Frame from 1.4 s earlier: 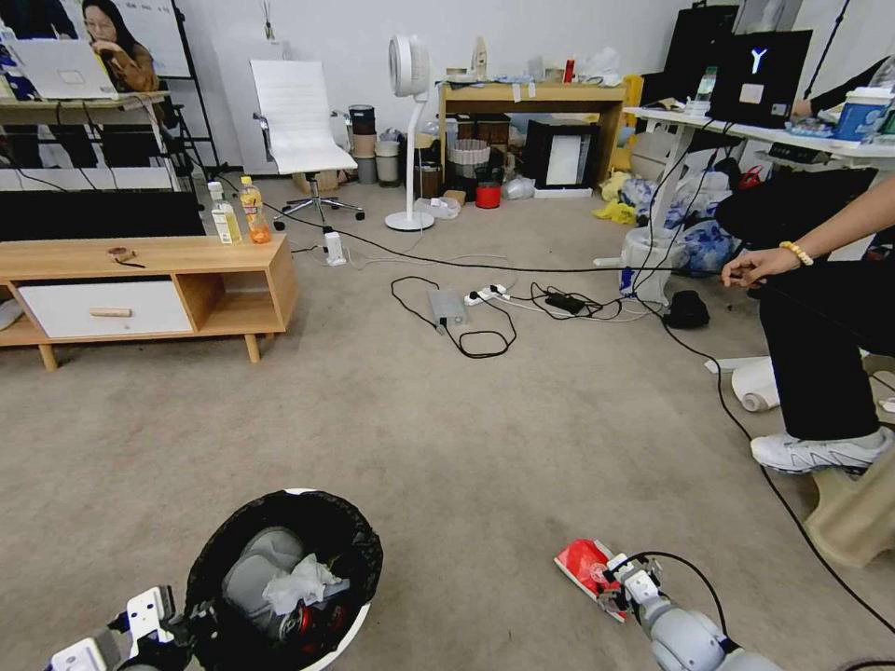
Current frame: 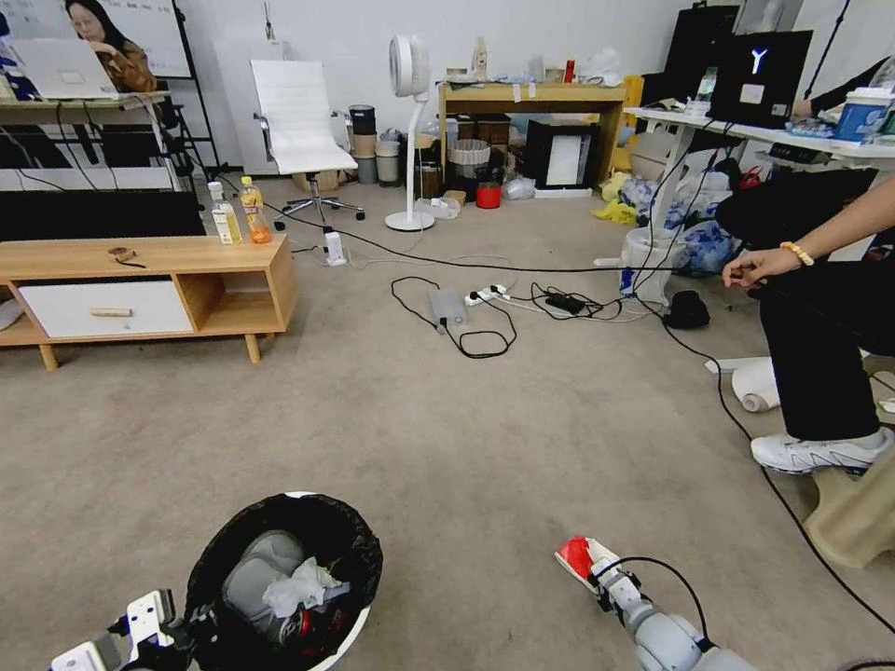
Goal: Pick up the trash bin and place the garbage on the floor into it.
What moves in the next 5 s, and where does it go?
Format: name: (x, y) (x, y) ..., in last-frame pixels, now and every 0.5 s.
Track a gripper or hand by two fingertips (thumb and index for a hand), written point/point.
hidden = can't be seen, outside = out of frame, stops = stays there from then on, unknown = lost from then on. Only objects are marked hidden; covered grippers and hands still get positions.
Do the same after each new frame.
trash bin with black liner: (284, 589) (285, 586) (286, 583) (285, 579) (279, 569) (281, 561) (282, 558) stops
red and white paper bag: (589, 570) (581, 553) (573, 536) (563, 499) (506, 405) (416, 367) (357, 412) (308, 474) (306, 504) (316, 525) (327, 546)
robot's left gripper: (213, 598)/(214, 598) (215, 599)/(216, 599) (215, 592)/(216, 591) (212, 585)/(213, 585) (205, 576)/(206, 575) (204, 563)/(204, 563) (213, 560)/(214, 559) stops
robot's right gripper: (604, 571)/(599, 575) (603, 577)/(603, 577) (588, 542)/(588, 542) (581, 492)/(581, 492) (532, 397)/(532, 397) (438, 363)/(438, 363) (375, 403)/(375, 403) (339, 470)/(338, 470) (336, 505)/(336, 505) (343, 519)/(343, 519) (349, 506)/(329, 521)

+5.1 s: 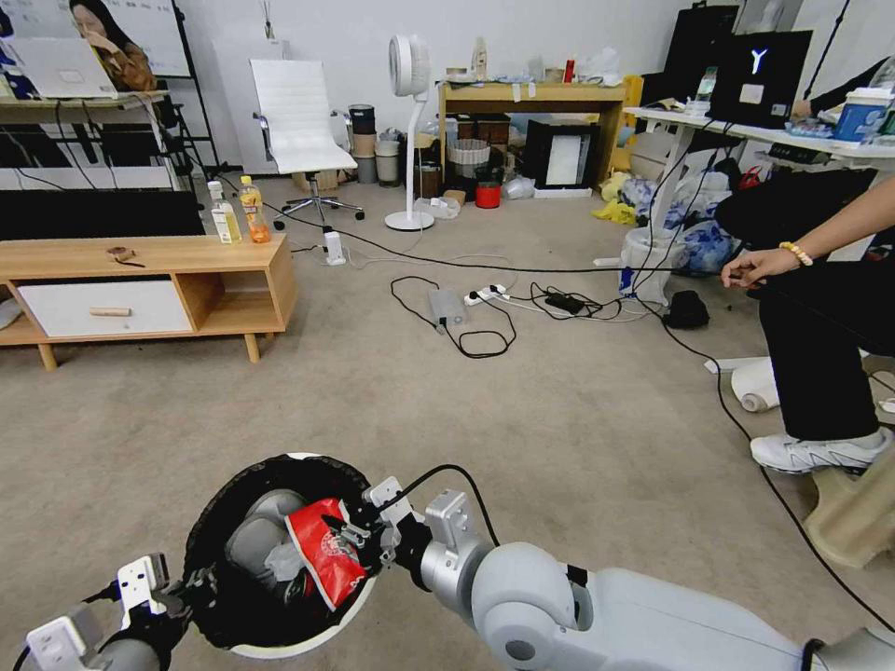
trash bin with black liner: (285, 555) (287, 558) (285, 560) (268, 564) (254, 564) (264, 560) stops
red and white paper bag: (329, 551) (329, 555) (325, 557) (309, 557) (298, 556) (308, 551) (314, 551) stops
human hand with bracelet: (743, 281)/(726, 287) (743, 281)/(726, 287) (743, 281)/(726, 287) (743, 281)/(726, 287) (742, 281)/(725, 287) (741, 281)/(725, 287) (742, 281)/(725, 287) (749, 283)/(732, 288) (780, 291)/(762, 294) outside outside
robot's left gripper: (215, 558)/(216, 558) (216, 561)/(217, 560) (215, 562)/(216, 562) (188, 572)/(189, 572) (173, 569)/(174, 568) (185, 564)/(186, 564) (193, 560)/(194, 559) (193, 564)/(194, 564) stops
robot's right gripper: (351, 503)/(326, 522) (361, 476)/(299, 520) (395, 420)/(330, 456) (507, 309)/(442, 320) (694, 279)/(618, 276) (778, 341)/(679, 342) (767, 419)/(670, 413) (741, 440)/(652, 432) (735, 439)/(647, 432) (735, 439)/(648, 432) (730, 445)/(644, 437)

